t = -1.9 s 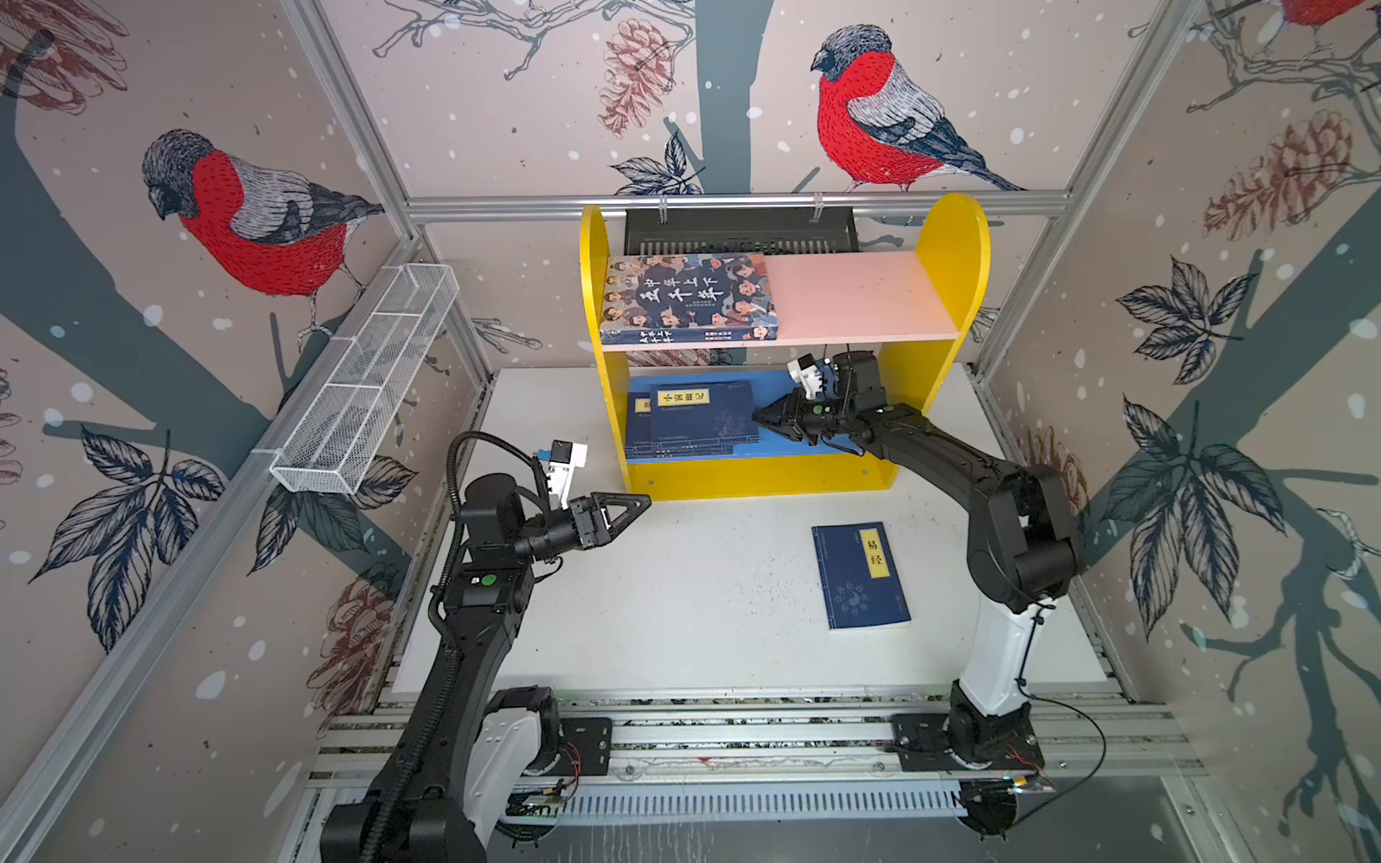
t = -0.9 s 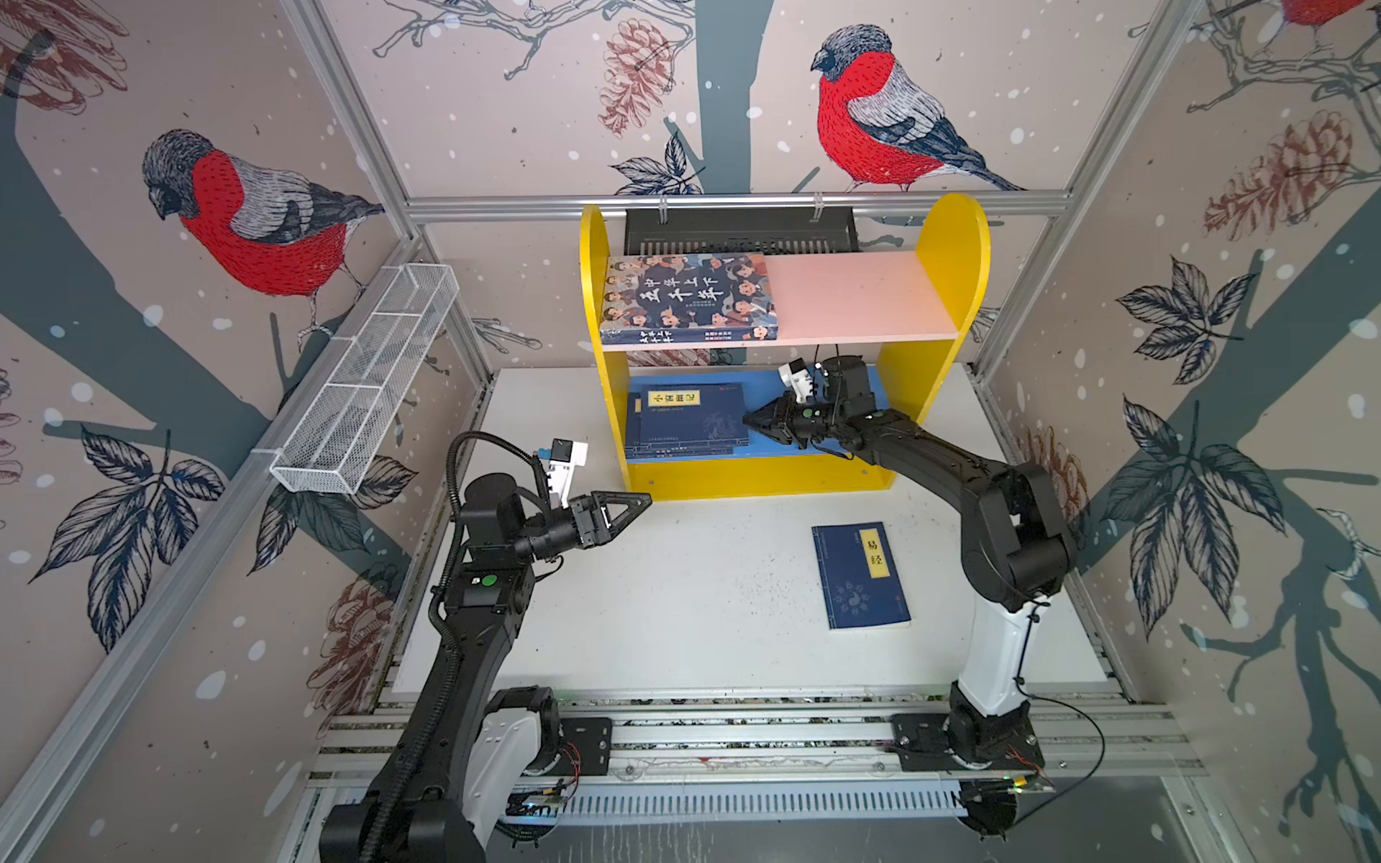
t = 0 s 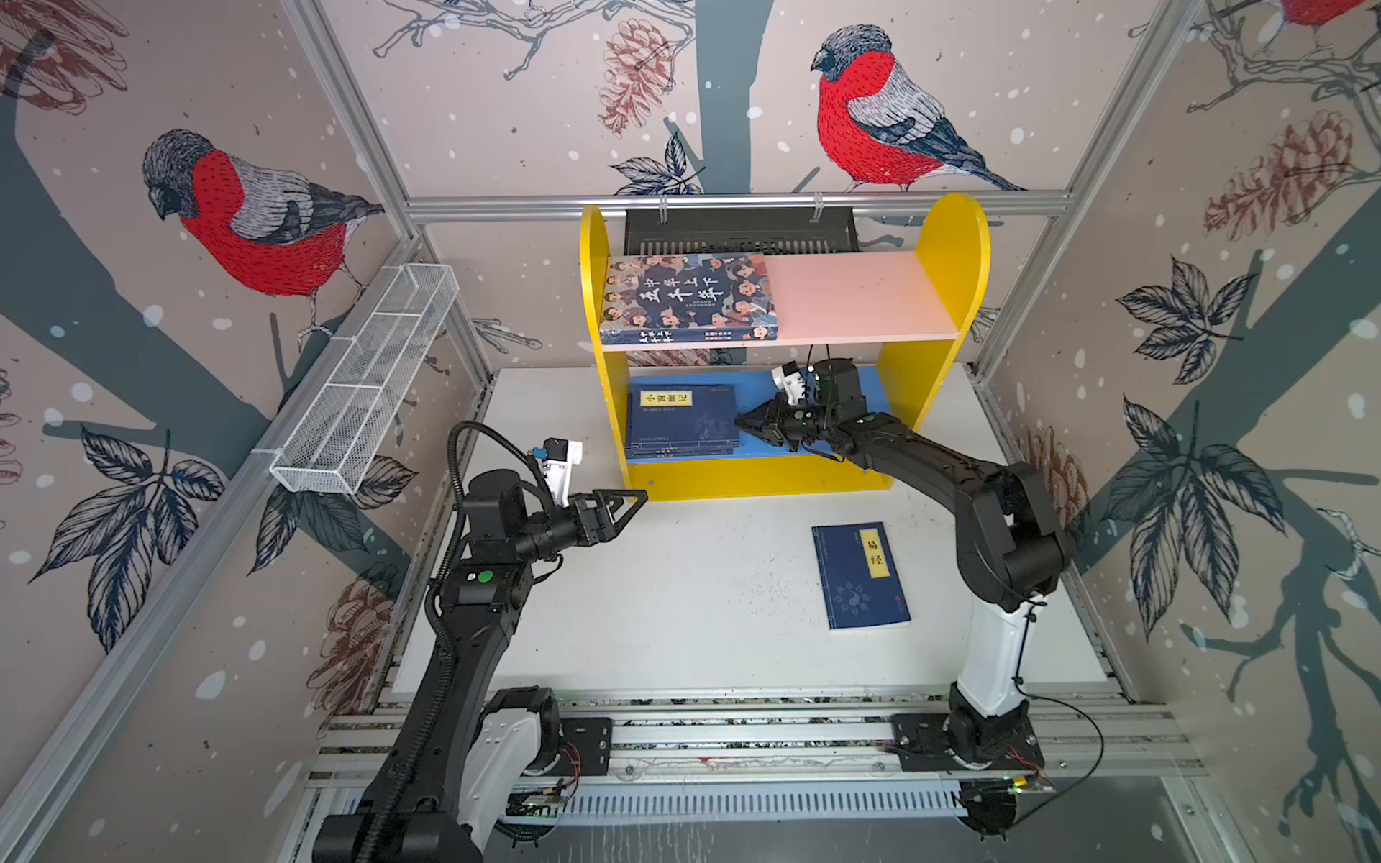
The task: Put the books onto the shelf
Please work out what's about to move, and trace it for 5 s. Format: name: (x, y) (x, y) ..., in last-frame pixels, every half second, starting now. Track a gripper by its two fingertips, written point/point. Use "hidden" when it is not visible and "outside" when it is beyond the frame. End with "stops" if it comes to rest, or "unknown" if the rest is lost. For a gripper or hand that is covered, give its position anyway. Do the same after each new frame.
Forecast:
dark blue book with yellow label: (861, 574) (861, 574) (861, 574) (861, 574) (861, 574) (861, 574) (861, 574) (861, 574) (861, 574) (845, 576) (826, 579)
robot's left gripper: (624, 498)/(645, 495) (625, 498)/(646, 496) (625, 498)/(647, 496) (626, 498)/(647, 496) (626, 498)/(647, 496) (628, 498)/(649, 496) (629, 498)/(651, 497) (634, 504)/(654, 498) (627, 513)/(650, 505) (635, 531)/(658, 520) (642, 538)/(662, 525)
robot's right gripper: (739, 421)/(740, 422) (736, 420)/(737, 422) (734, 421)/(735, 422) (733, 420)/(734, 422) (732, 416)/(736, 421) (748, 414)/(756, 421) (768, 471)/(780, 477) (834, 532)/(856, 544) (880, 531)/(906, 552) (884, 536)/(911, 556) (854, 544)/(881, 560)

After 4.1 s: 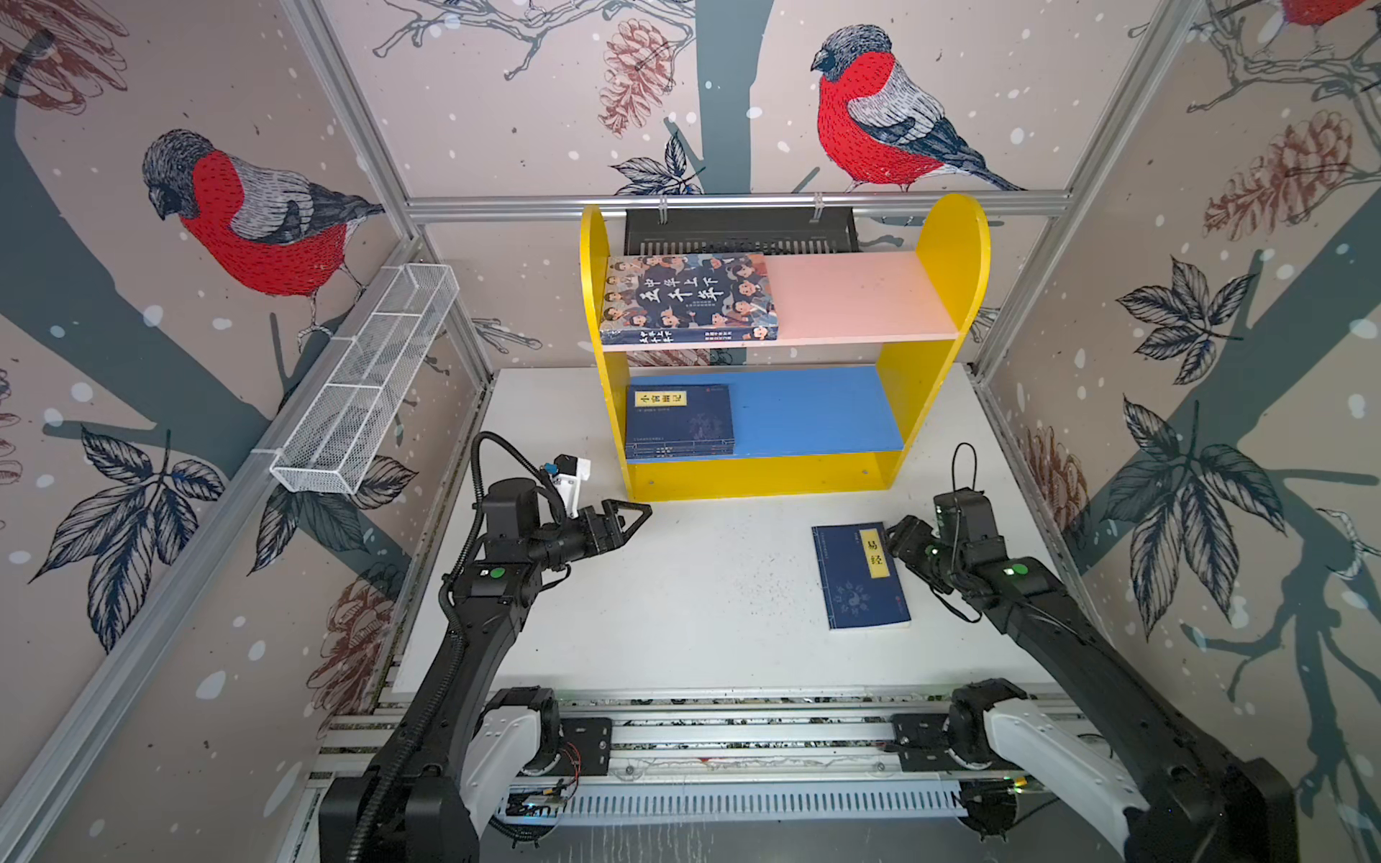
dark blue book with yellow label: (861, 574) (842, 577) (822, 580) (803, 583) (791, 585) (778, 588) (766, 591) (753, 591) (739, 593) (730, 590) (725, 585)
robot's left gripper: (625, 518)/(649, 509) (638, 535)/(660, 524) (642, 537)/(662, 525) (643, 543)/(664, 528) (657, 568)/(680, 552) (668, 569)/(692, 556) (678, 585)/(702, 577) (680, 588)/(703, 576) (689, 602)/(711, 588) (697, 603)/(719, 588) (691, 592)/(715, 581)
robot's right gripper: (886, 530)/(912, 552) (880, 535)/(906, 554) (842, 546)/(868, 560) (810, 541)/(837, 554) (794, 561)/(820, 572) (783, 570)/(810, 582) (777, 574)/(802, 585) (763, 566)/(786, 576) (752, 580)/(772, 588) (747, 578)/(761, 585) (746, 577)/(757, 583)

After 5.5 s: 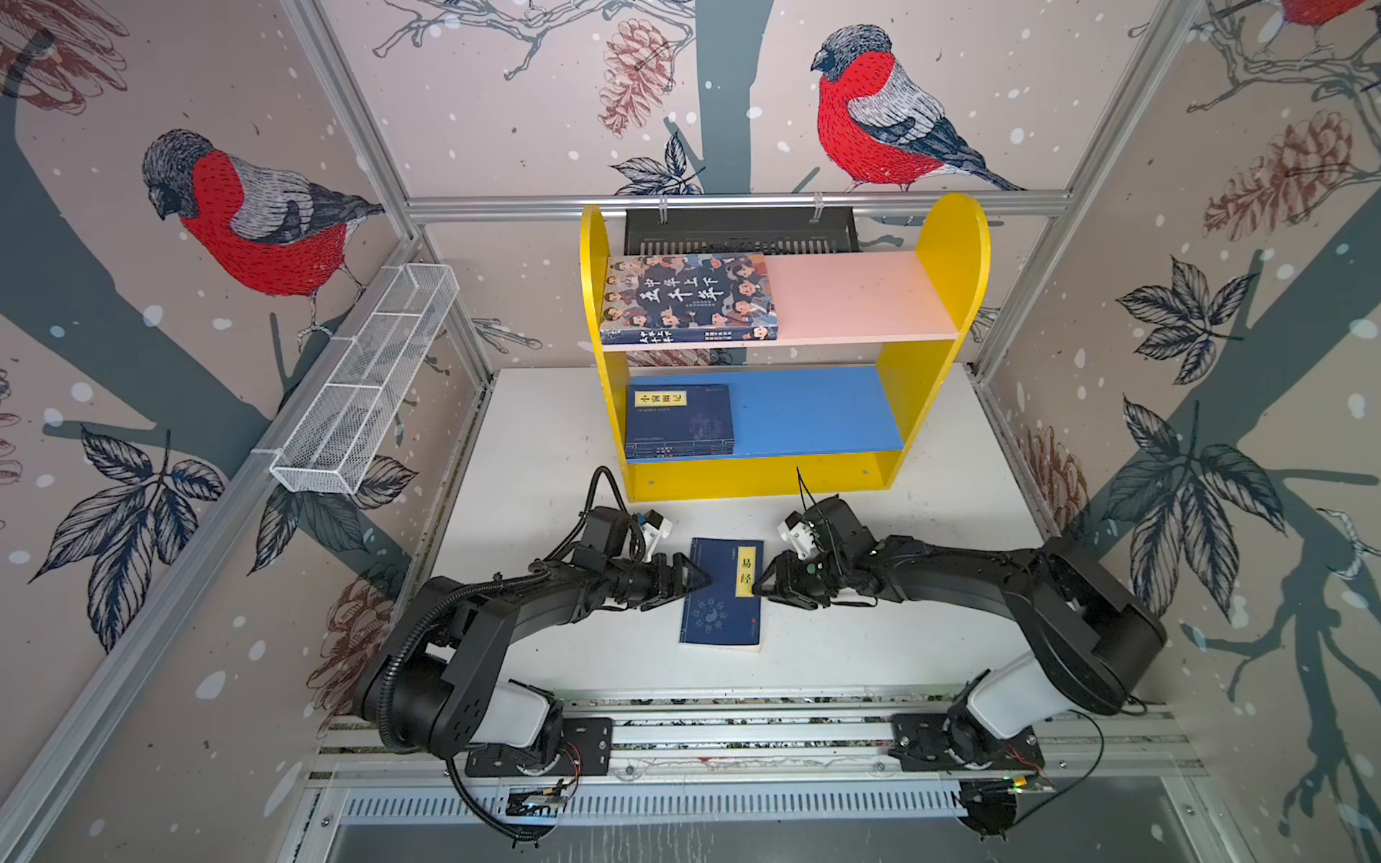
robot's right gripper: (753, 585)/(767, 592) (744, 583)/(759, 592) (742, 582)/(751, 588) (742, 577)/(751, 584) (741, 576)/(750, 581) (746, 576)/(755, 581) (746, 581)/(749, 583) (743, 575)/(744, 576) (745, 581)/(746, 581) stops

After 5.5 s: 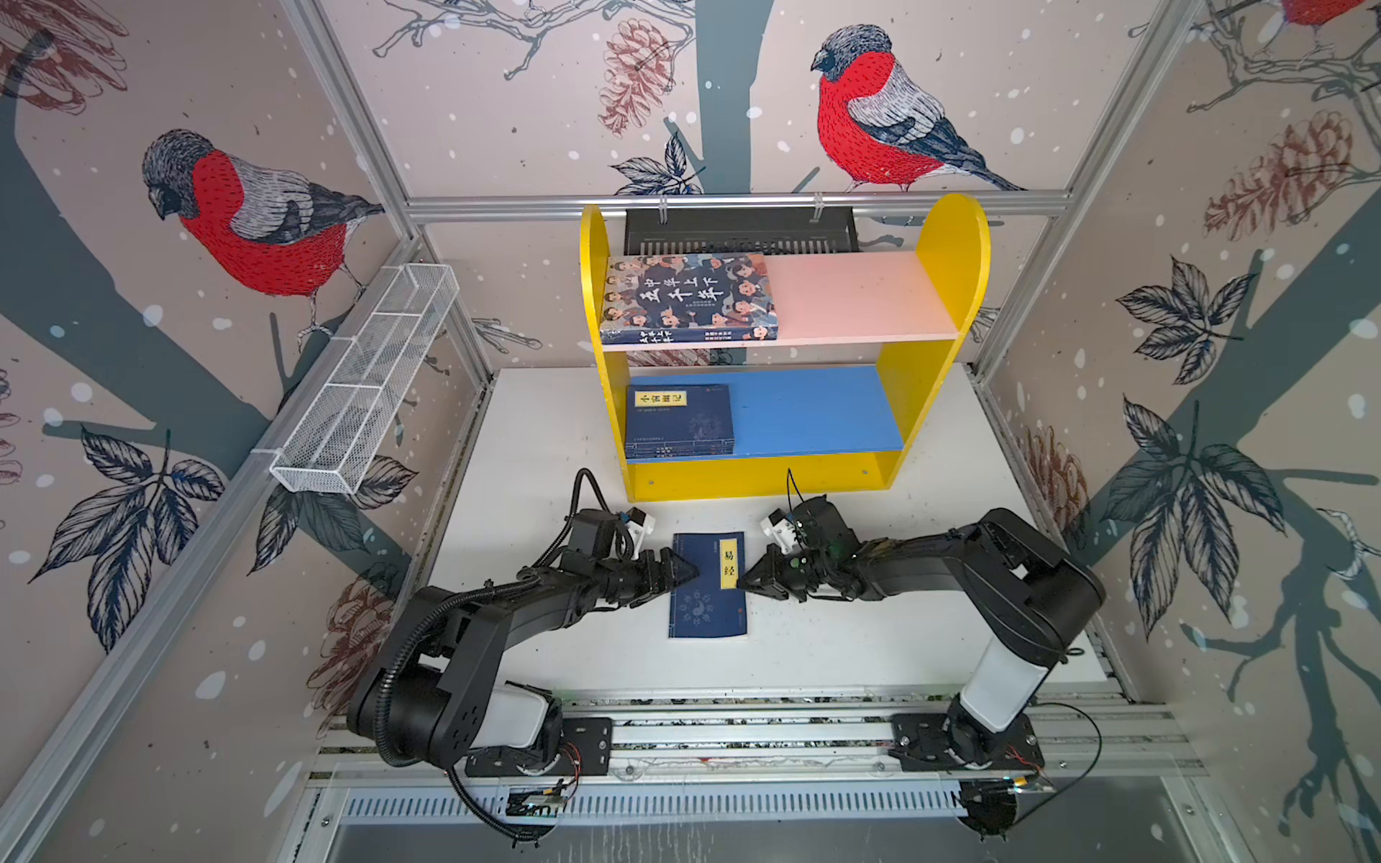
dark blue book with yellow label: (708, 585) (710, 580) (712, 575) (714, 570) (708, 567) (691, 553) (673, 540) (654, 533) (655, 532) (656, 529) (656, 520)
robot's left gripper: (673, 586)/(698, 573) (674, 587)/(697, 571) (680, 576)/(698, 561) (666, 581)/(685, 562) (690, 581)/(703, 563) (693, 560)/(694, 559) (662, 545)/(664, 543) (645, 536)/(647, 534) (645, 532)/(646, 530) stops
robot's right gripper: (739, 581)/(740, 581) (737, 573)/(737, 574) (738, 563)/(739, 564) (740, 560)/(741, 561) (738, 560)/(739, 561) (736, 556)/(744, 563) (756, 546)/(768, 557) (728, 558)/(739, 570) (692, 578)/(702, 593) (678, 564)/(683, 580) (677, 553)/(681, 570)

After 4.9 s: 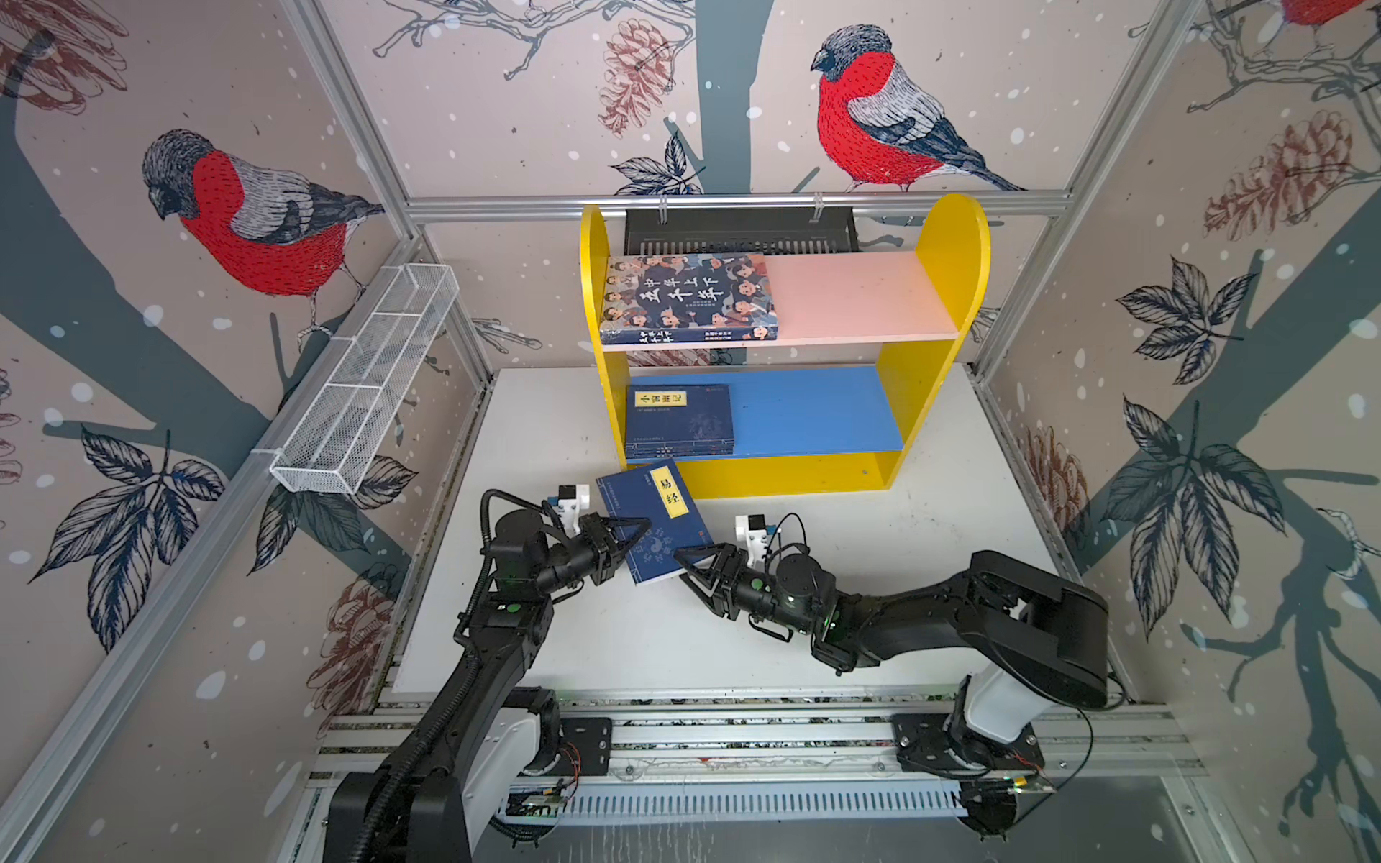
dark blue book with yellow label: (656, 520) (657, 520) (659, 521) (665, 527) (688, 542) (711, 556) (717, 567) (701, 567) (702, 540) (701, 520) (702, 504)
robot's left gripper: (649, 526)/(649, 523) (650, 526)/(650, 523) (650, 526)/(651, 523) (645, 533)/(649, 515) (641, 528)/(650, 510) (653, 536)/(656, 521) (673, 546)/(672, 536) (674, 544)/(674, 543) (674, 515)/(674, 514) (671, 492)/(671, 490) (666, 496)/(666, 495)
robot's right gripper: (677, 554)/(681, 570) (682, 553)/(686, 570) (685, 536)/(687, 548) (698, 528)/(699, 530) (751, 510)/(752, 511) (772, 543)/(772, 543) (755, 559)/(755, 559) (741, 555)/(742, 555) (755, 544)/(757, 547) (751, 544)/(752, 548) (738, 530)/(738, 531)

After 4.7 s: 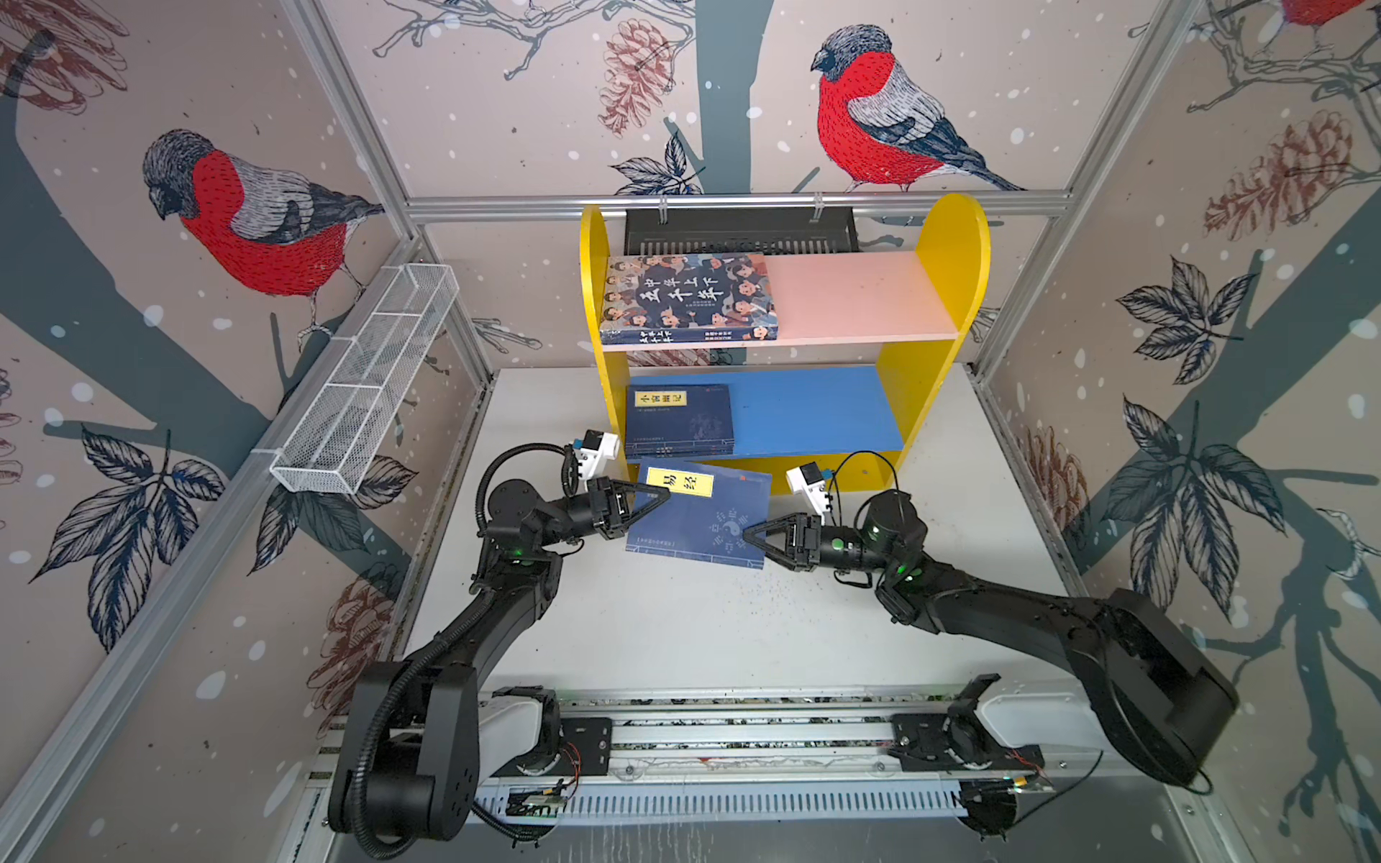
dark blue book with yellow label: (699, 513) (705, 495) (728, 468) (736, 434) (728, 414) (717, 410) (706, 410) (705, 410) (702, 410) stops
robot's left gripper: (668, 494)/(668, 493) (664, 494)/(664, 493) (641, 492)/(654, 484) stops
robot's right gripper: (746, 537)/(746, 542) (734, 524)/(734, 525) (773, 476)/(773, 477) (774, 452)/(775, 454) (762, 427)/(762, 429) (749, 420)/(749, 422) (740, 419)/(741, 422) (750, 409)/(756, 418) (753, 411)/(756, 415) (751, 408)/(752, 409) (745, 407)/(746, 409)

